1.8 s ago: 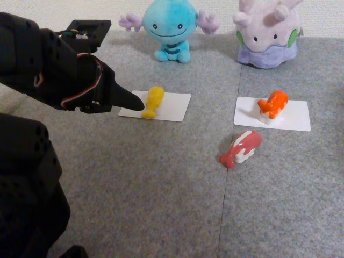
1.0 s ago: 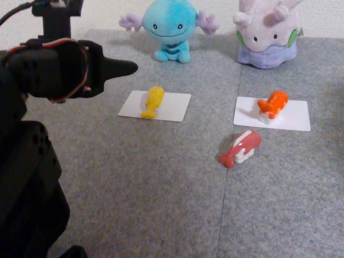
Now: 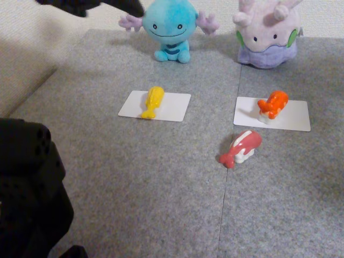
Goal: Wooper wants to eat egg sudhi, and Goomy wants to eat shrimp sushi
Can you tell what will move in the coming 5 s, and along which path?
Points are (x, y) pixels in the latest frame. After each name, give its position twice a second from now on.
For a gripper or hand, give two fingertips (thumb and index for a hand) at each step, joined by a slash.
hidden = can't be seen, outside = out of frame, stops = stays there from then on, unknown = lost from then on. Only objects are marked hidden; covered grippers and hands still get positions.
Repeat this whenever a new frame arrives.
yellow egg sushi toy: (154, 102) (154, 102) (154, 102) (154, 102) (154, 102) (154, 102) (154, 102) (162, 118) (168, 128) stops
orange shrimp sushi toy: (273, 106) (273, 106) (273, 106) (273, 106) (273, 106) (273, 106) (313, 157) stops
human hand: outside outside outside outside outside (283, 122)/(254, 113) (165, 109)/(128, 109) outside outside outside outside
gripper: (91, 21)/(129, 21) (116, 51)/(151, 53) (76, 65)/(113, 64) (68, 89)/(105, 90) (74, 117)/(110, 118) (74, 117)/(110, 118) (74, 117)/(110, 118) (74, 117)/(110, 118) (74, 117)/(110, 118) (81, 111)/(117, 112) (99, 66)/(136, 67)

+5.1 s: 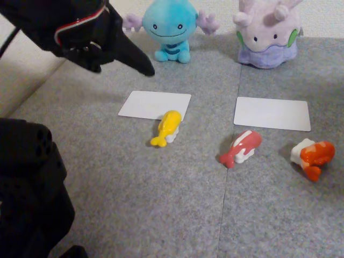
yellow egg sushi toy: (168, 128) (168, 128) (166, 128) (155, 124) (144, 83) (145, 89) (147, 97) stops
gripper: (104, 72)/(141, 74) (140, 120)/(175, 123) (154, 138)/(174, 140) (154, 133)/(157, 134) (143, 85)/(145, 85) (145, 106)/(147, 106) (145, 94)/(192, 97) (227, 52)/(297, 58) (265, 140)/(325, 164) (278, 141)/(324, 159) (293, 151)/(333, 167)

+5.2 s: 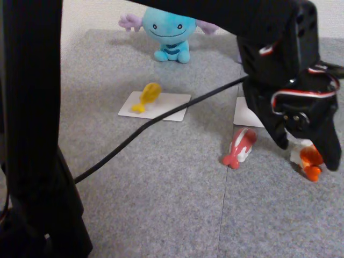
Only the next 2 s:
orange shrimp sushi toy: (313, 157) (310, 156) (309, 152) (308, 147) (307, 144)
gripper: (290, 152)/(322, 165) (288, 147)/(313, 158) (290, 146)/(298, 149) (290, 146)/(297, 149) (296, 124)/(298, 125)

